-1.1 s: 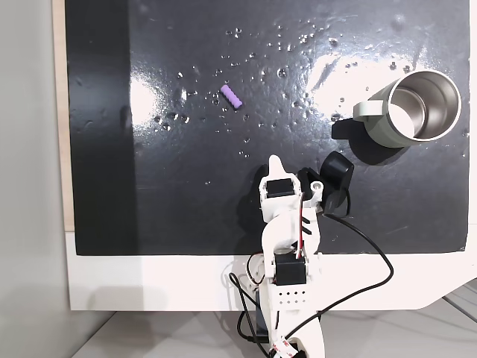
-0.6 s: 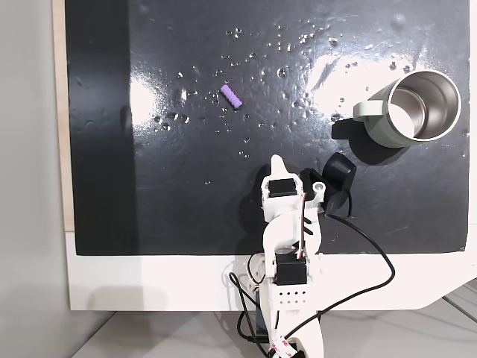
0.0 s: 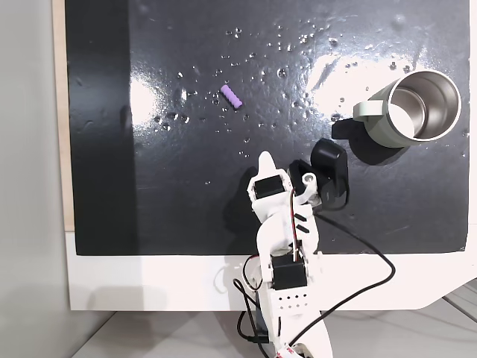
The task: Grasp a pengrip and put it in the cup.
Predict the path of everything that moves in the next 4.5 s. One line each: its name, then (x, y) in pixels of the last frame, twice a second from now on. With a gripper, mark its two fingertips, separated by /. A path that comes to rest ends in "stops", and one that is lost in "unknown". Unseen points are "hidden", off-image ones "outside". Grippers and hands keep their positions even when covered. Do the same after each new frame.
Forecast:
gripper: (272, 153)/(272, 153) (263, 123)/(263, 123) (246, 105)/(246, 105) (238, 98)/(212, 108) (238, 101)/(213, 115) (241, 99)/(220, 111) (245, 96)/(243, 97) (268, 96)/(266, 96) (381, 98)/(380, 98) (439, 97)/(438, 97)

